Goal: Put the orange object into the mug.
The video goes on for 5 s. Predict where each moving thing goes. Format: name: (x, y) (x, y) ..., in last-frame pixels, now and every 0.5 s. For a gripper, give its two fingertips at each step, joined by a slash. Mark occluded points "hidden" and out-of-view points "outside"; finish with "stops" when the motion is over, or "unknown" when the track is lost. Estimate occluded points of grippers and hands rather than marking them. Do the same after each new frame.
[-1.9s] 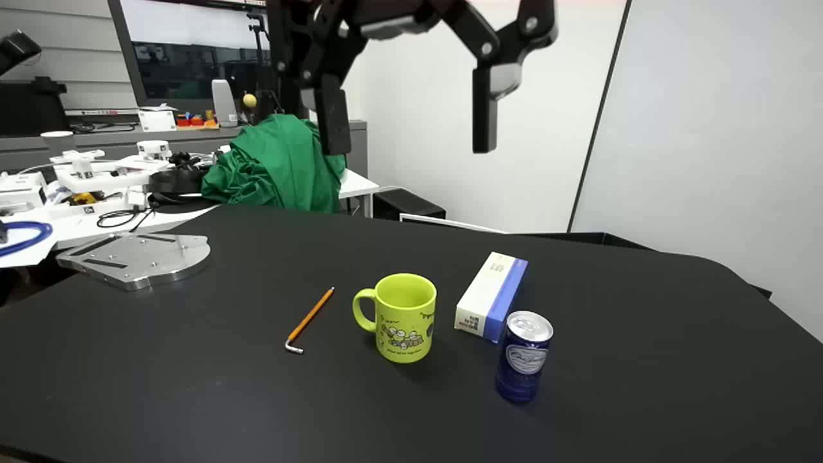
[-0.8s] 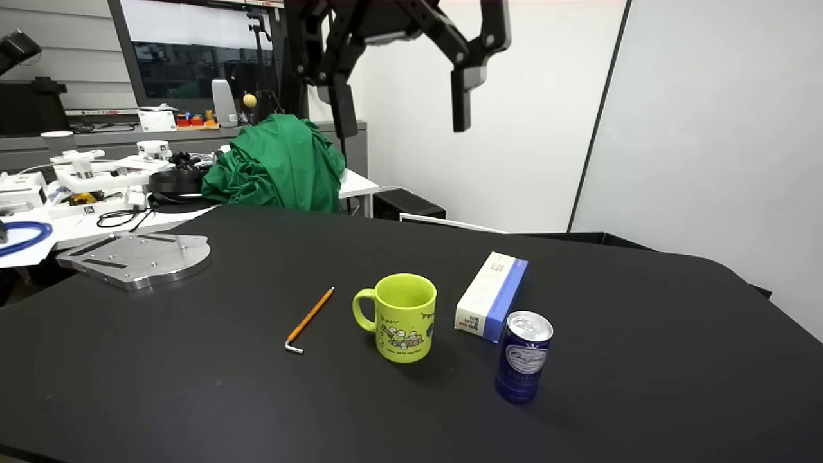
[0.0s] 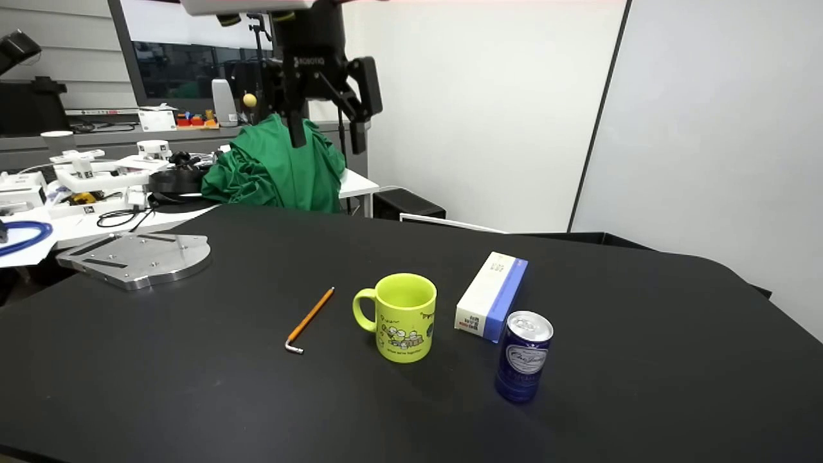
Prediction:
orange hex key: (309, 320) (309, 320) (309, 320) (309, 320) (309, 320) (309, 320) (309, 320) (318, 325) (327, 326) stops
gripper: (358, 150)/(303, 144) (348, 210)/(297, 202) (346, 249)/(295, 241) (334, 320)/(284, 309) (325, 332)/(279, 318) (325, 333)/(281, 318) (322, 330)/(297, 323) (320, 334)/(312, 332) (332, 324)/(323, 321) (333, 285)/(325, 282) (350, 293)/(322, 283)

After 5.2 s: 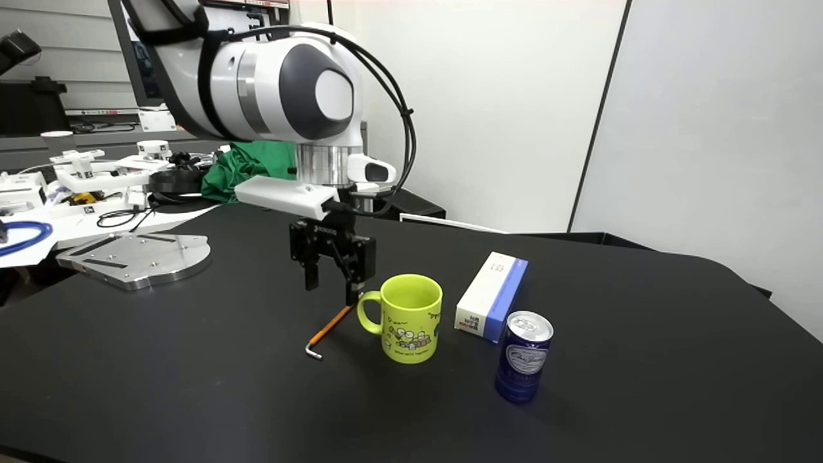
orange hex key: (331, 325) (331, 325) (335, 322) (340, 317) (345, 312) (350, 264) (363, 220) (388, 214) (400, 237) (390, 253) (388, 269)
gripper: (351, 302)/(314, 288) (348, 328)/(305, 312) (342, 346)/(308, 332) (329, 340)/(316, 336) (331, 330)/(327, 329) (330, 276)/(326, 274) (339, 222)/(336, 220) (372, 204)/(370, 200) (380, 231)/(379, 227) (369, 241)/(368, 236) (370, 261)/(370, 256)

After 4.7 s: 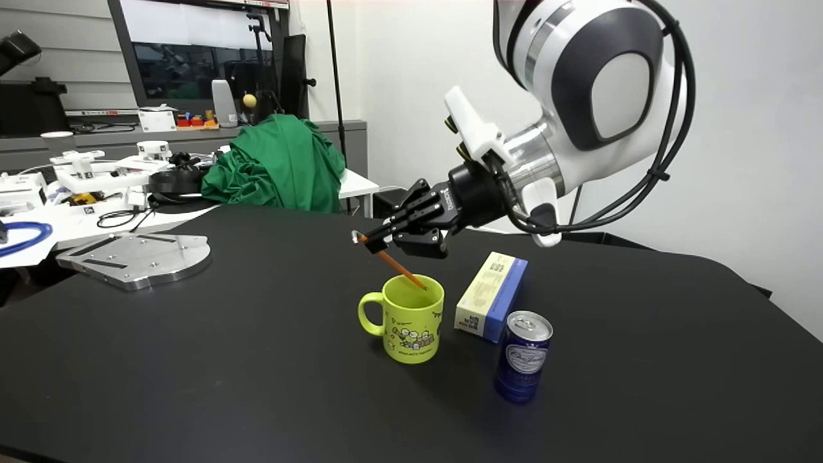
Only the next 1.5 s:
orange hex key: (388, 260) (388, 277) (395, 305) (394, 305)
gripper: (370, 250)/(370, 245) (370, 267)/(370, 261) (369, 259)/(366, 230) (373, 257)/(364, 214)

